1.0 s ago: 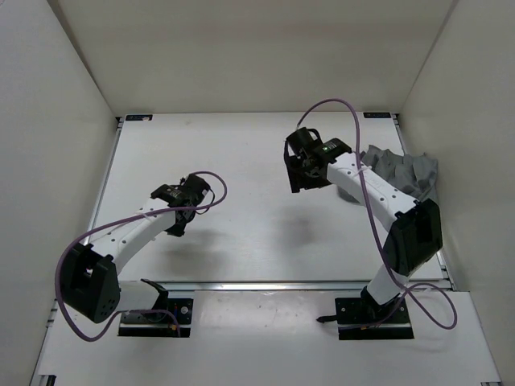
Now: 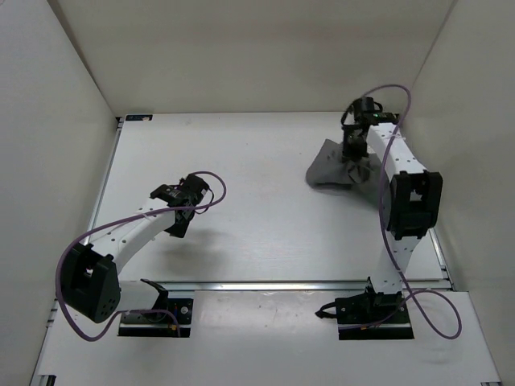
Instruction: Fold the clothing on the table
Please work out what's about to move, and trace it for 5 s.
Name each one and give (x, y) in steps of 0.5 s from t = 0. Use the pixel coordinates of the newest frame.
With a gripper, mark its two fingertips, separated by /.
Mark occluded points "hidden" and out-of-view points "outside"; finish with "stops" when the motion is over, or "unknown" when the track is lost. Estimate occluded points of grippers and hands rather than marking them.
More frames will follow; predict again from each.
grey pleated skirt: (352, 172) (316, 205) (279, 240) (275, 242) (275, 235) (269, 217) (268, 217) (269, 202) (270, 193) (269, 205) (271, 209)
left gripper: (169, 235)/(183, 237) (175, 242)/(196, 240) (183, 250)/(212, 244) (199, 262)/(227, 260) (215, 238)/(224, 238) (199, 219)/(218, 213) (207, 250)/(220, 247) (223, 232)/(228, 230) (217, 172)/(221, 168) (208, 157)/(212, 153) (210, 214)/(214, 211)
right gripper: (350, 162)/(355, 162) (329, 182)/(343, 184) (323, 216)/(347, 221) (332, 236)/(354, 238) (329, 243)/(338, 243) (322, 245)/(340, 246) (319, 252)/(330, 253) (316, 230)/(320, 232) (318, 175)/(322, 179) (320, 166)/(324, 170) (316, 214)/(320, 217)

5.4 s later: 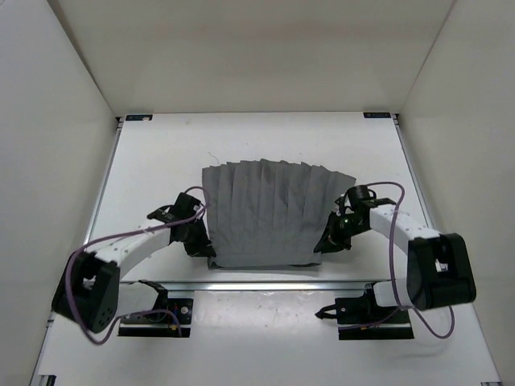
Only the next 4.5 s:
grey pleated skirt: (272, 211) (275, 221) (281, 197) (282, 191) (291, 191) (273, 192) (267, 197) (265, 199) (267, 198) (269, 198)
left gripper: (212, 257)/(216, 255) (209, 255)/(215, 251) (207, 196)/(218, 187) (212, 202)/(219, 196) (226, 216)/(230, 213) (234, 221)/(238, 219) (233, 222)/(237, 220) (226, 219)/(231, 215) (206, 204)/(213, 196) (189, 195)/(198, 185)
right gripper: (314, 251)/(318, 253) (318, 252)/(323, 256) (329, 182)/(339, 192) (334, 197)/(341, 203) (351, 215)/(355, 217) (281, 176)/(286, 178) (252, 195)/(257, 196) (240, 211)/(246, 211) (242, 221)/(254, 221) (239, 227)/(256, 226)

